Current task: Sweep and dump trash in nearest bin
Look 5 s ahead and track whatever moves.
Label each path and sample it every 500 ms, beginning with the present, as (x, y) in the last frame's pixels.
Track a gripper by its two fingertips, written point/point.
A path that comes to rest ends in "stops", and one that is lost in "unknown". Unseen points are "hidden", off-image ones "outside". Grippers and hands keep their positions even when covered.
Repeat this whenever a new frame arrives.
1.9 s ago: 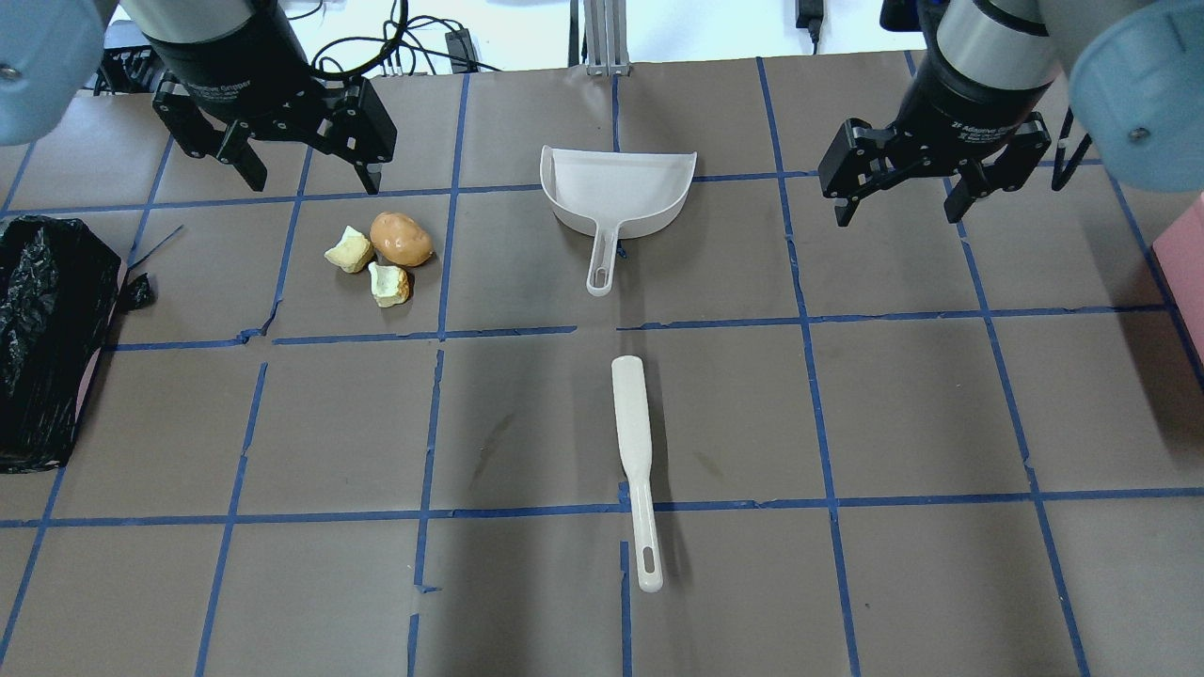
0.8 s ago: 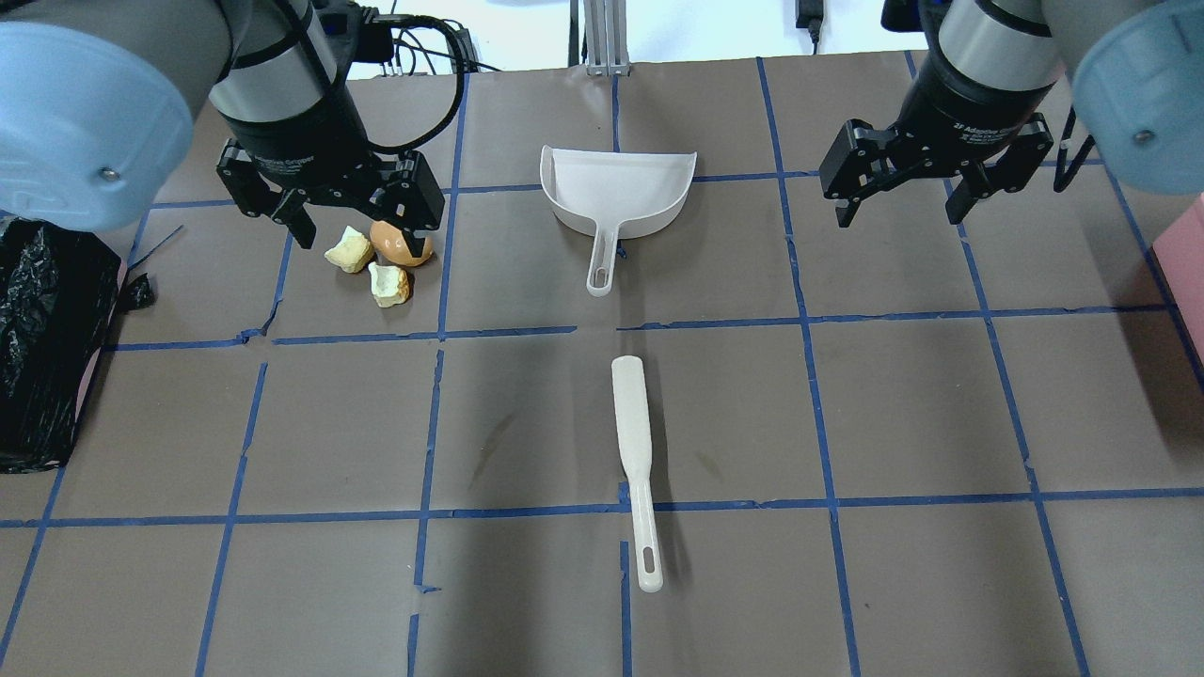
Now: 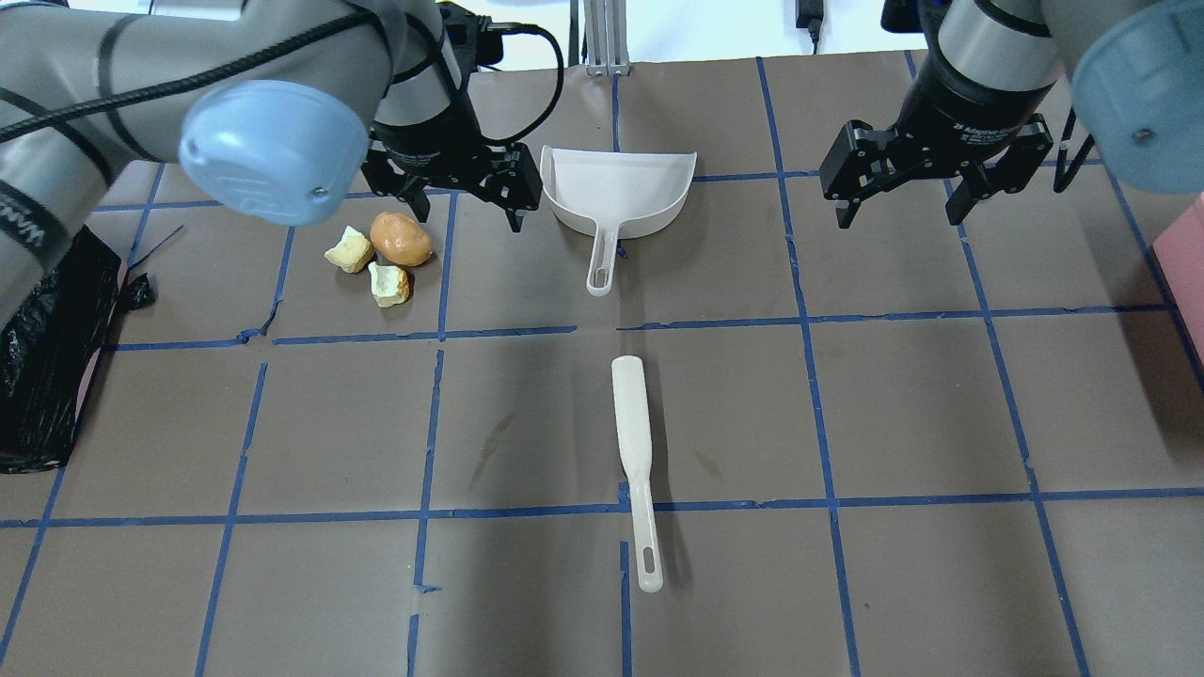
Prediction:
white dustpan: (615, 203) (615, 203) (615, 203) (615, 203) (615, 203) (615, 203) (622, 196) (572, 172) (515, 145) (423, 142) (355, 173)
robot's left gripper: (464, 214)/(545, 223) (538, 215)/(611, 225) (580, 241)/(649, 248) (588, 254)/(655, 262) (580, 268)/(644, 277) (593, 273)/(633, 279) (590, 257)/(614, 260) (533, 222)/(558, 223) (428, 187)/(454, 192) (314, 189)/(339, 203) (223, 210)/(244, 228)
robot's right gripper: (846, 219)/(948, 216) (846, 219)/(949, 216) (847, 220)/(949, 217) (846, 219)/(948, 216) (843, 219)/(945, 216) (842, 226)/(940, 222) (828, 250)/(924, 247) (789, 308)/(882, 302) (747, 352)/(837, 337) (701, 404)/(788, 386) (658, 426)/(744, 420)

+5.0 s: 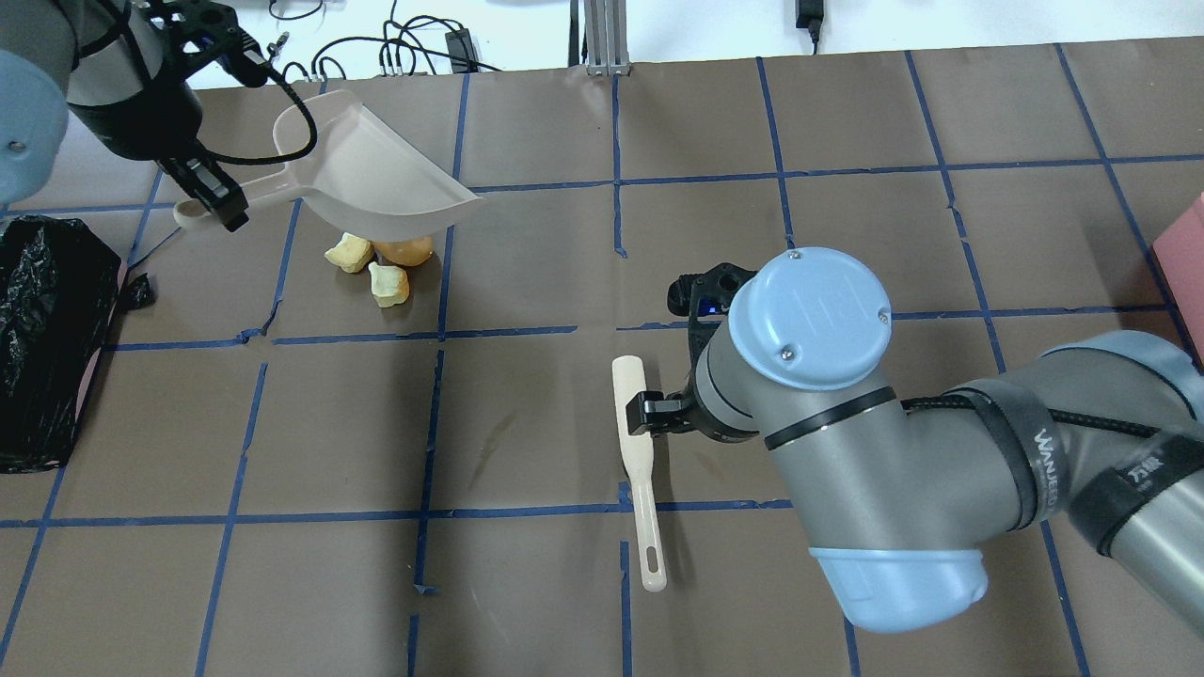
white dustpan: (356, 173) (323, 188) (273, 219) (231, 233) (214, 224) (214, 224) (213, 220) (215, 220) (234, 238) (251, 248) (263, 254)
white hand brush: (638, 470) (638, 470) (638, 470) (638, 470) (638, 470) (638, 470) (636, 448) (650, 416) (643, 325) (581, 303) (505, 314)
robot's left gripper: (225, 209)/(245, 228) (152, 228)/(165, 249) (104, 248)/(110, 270) (77, 246)/(80, 267) (73, 226)/(74, 247) (82, 223)/(82, 244) (84, 209)/(82, 231) (94, 212)/(92, 234) (113, 221)/(109, 243) (137, 232)/(133, 253) (151, 230)/(146, 251)
robot's right gripper: (659, 426)/(744, 419) (638, 474)/(721, 476) (608, 519)/(684, 508) (613, 533)/(686, 514) (620, 536)/(689, 520) (631, 532)/(677, 521) (638, 516)/(660, 511) (659, 454)/(681, 450) (640, 375)/(662, 373) (558, 346)/(579, 351) (466, 356)/(485, 364)

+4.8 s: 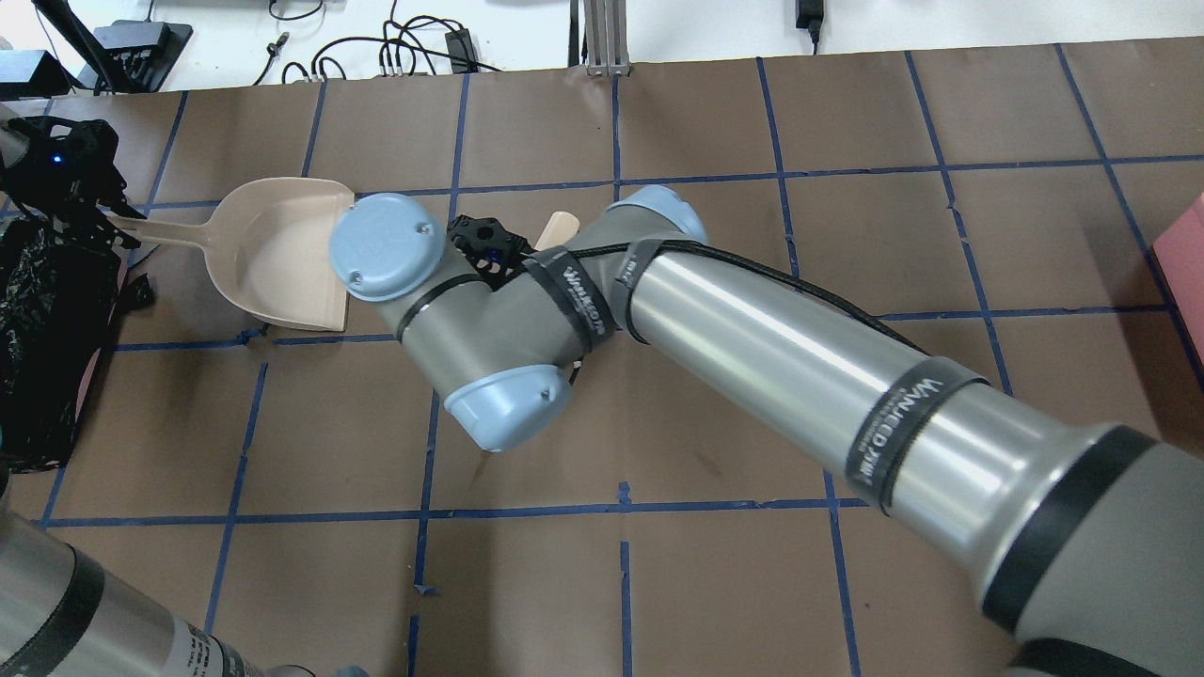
white dustpan: (262, 254) (266, 255) (271, 260) (272, 262) (273, 263) (274, 265) (275, 265) (275, 265) (275, 265) (275, 265) (286, 263)
white hand brush: (515, 307) (480, 330) (439, 356) (421, 336) (416, 318) (416, 303) (404, 284) (382, 269) (364, 247) hidden hidden
round brown bread roll: hidden hidden hidden hidden hidden (401, 239) hidden hidden hidden (262, 256) (276, 253)
pale bread chunk with crust: hidden hidden hidden (393, 290) (393, 290) (392, 288) (378, 284) hidden hidden (322, 314) (332, 311)
robot's left gripper: (148, 231)/(144, 252) (153, 231)/(148, 252) (155, 238)/(150, 259) (153, 240)/(148, 262) (153, 243)/(148, 264) (153, 243)/(148, 265) (159, 245)/(154, 266) (162, 246)/(157, 267) stops
robot's right gripper: (487, 351)/(506, 359) (438, 371)/(454, 381) (406, 389)/(422, 396) (385, 374)/(402, 381) (379, 363)/(396, 368) (383, 351)/(400, 356) (380, 335)/(398, 338) (367, 333)/(386, 329) (358, 323)/(374, 311) (354, 297)/(368, 282) (392, 256)/(409, 244)

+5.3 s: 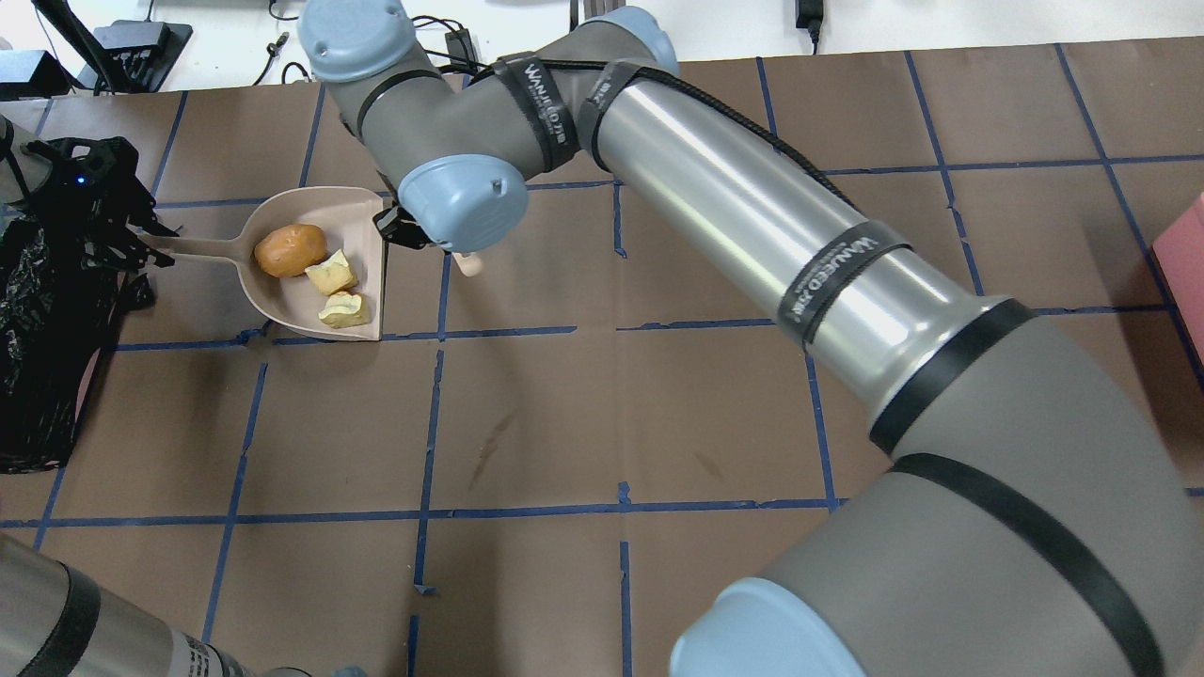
white dustpan: (297, 261) (289, 256) (269, 252) (265, 247) (246, 237) (155, 218) (79, 201) (6, 188) hidden hidden hidden
white hand brush: (442, 169) (519, 249) (580, 357) (592, 416) (594, 429) (600, 425) (609, 428) (608, 438) stops
round brown bread roll: (290, 250) (281, 247) (263, 242) (258, 239) (240, 229) (151, 214) (72, 201) (0, 182) hidden hidden hidden
pale yellow bread chunk: (331, 273) (326, 268) (308, 263) (305, 258) (289, 246) (210, 224) (135, 201) (36, 177) hidden hidden hidden
pale bread chunk with crust: (342, 308) (341, 303) (327, 297) (324, 294) (311, 280) (238, 254) (169, 228) (77, 194) hidden hidden hidden
robot's left gripper: (181, 248)/(177, 269) (176, 247)/(174, 269) (149, 250)/(149, 271) (144, 246)/(145, 267) (111, 242)/(114, 264) (6, 238)/(12, 260) outside outside outside outside outside
robot's right gripper: (447, 247)/(467, 237) (528, 312)/(550, 309) (595, 420)/(619, 420) (587, 472)/(610, 471) (598, 478)/(620, 476) (608, 474)/(629, 470) (615, 480)/(636, 478) (602, 494)/(624, 493) stops

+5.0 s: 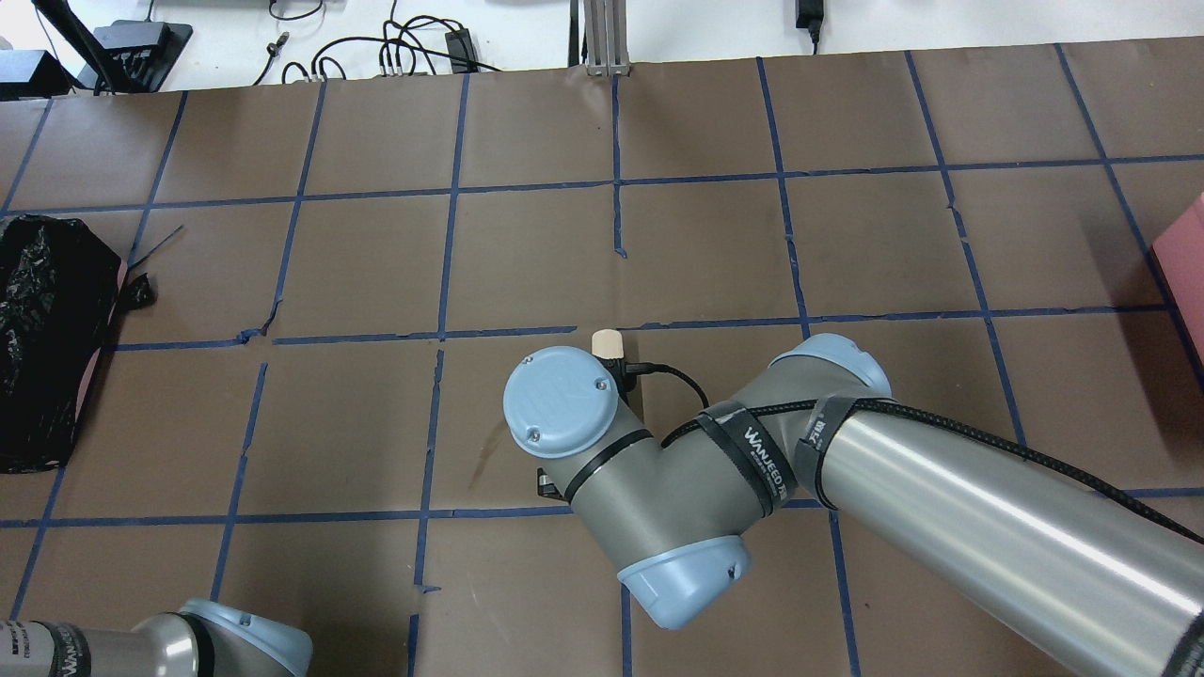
white dustpan: hidden hidden hidden hidden hidden hidden (79, 150) (249, 146) (401, 150) (504, 163) (573, 173)
robot's left gripper: outside outside outside outside outside outside outside (98, 132)/(113, 149) (288, 144)/(306, 157) (417, 162)/(438, 169) (503, 174)/(527, 180)
robot's right gripper: (606, 494)/(629, 492) (596, 495)/(635, 491) (586, 485)/(645, 480) (596, 427)/(658, 425) (622, 362)/(688, 358) (680, 300)/(754, 292) (793, 242)/(890, 231) (827, 229)/(930, 220) stops

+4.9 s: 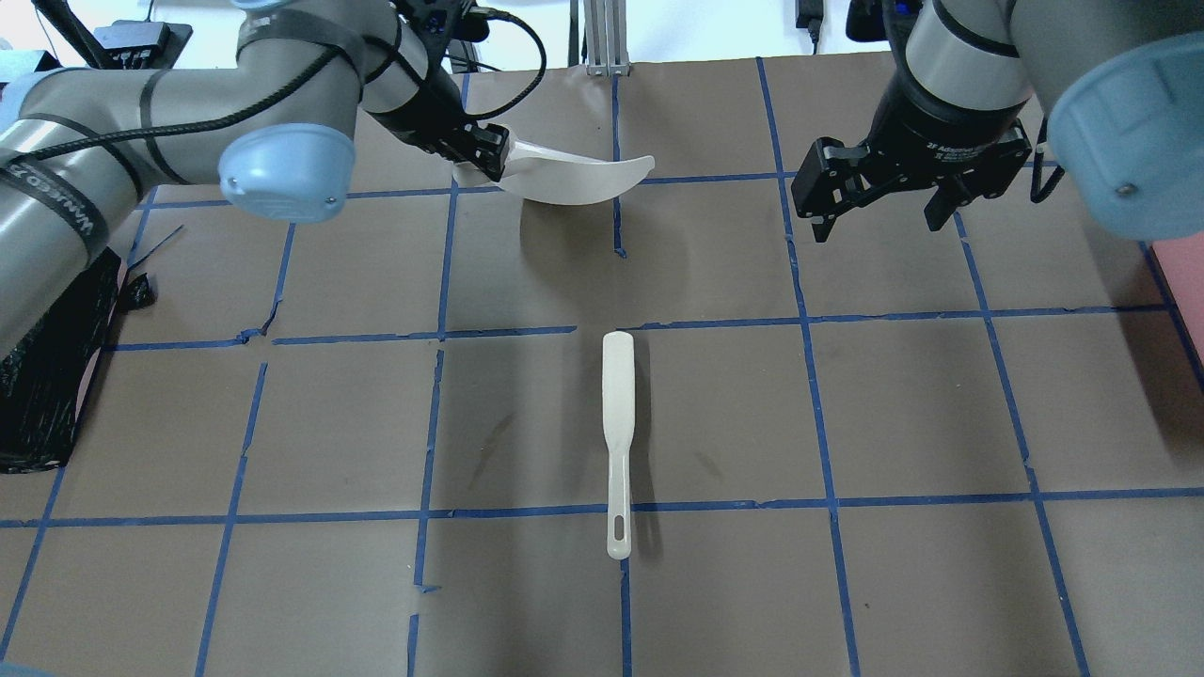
white dustpan: (563, 173) (596, 174) (615, 178) (620, 187) (621, 194) (627, 200) (631, 208) (631, 215) stops
robot's left gripper: (480, 169)/(503, 175) (547, 184)/(573, 188) (581, 190)/(607, 196) (582, 211)/(607, 218) (582, 225)/(607, 232) (594, 236)/(618, 242) (595, 251)/(619, 256) (600, 271)/(624, 275) (600, 274)/(629, 277) (567, 248)/(635, 255) (465, 208)/(539, 210)

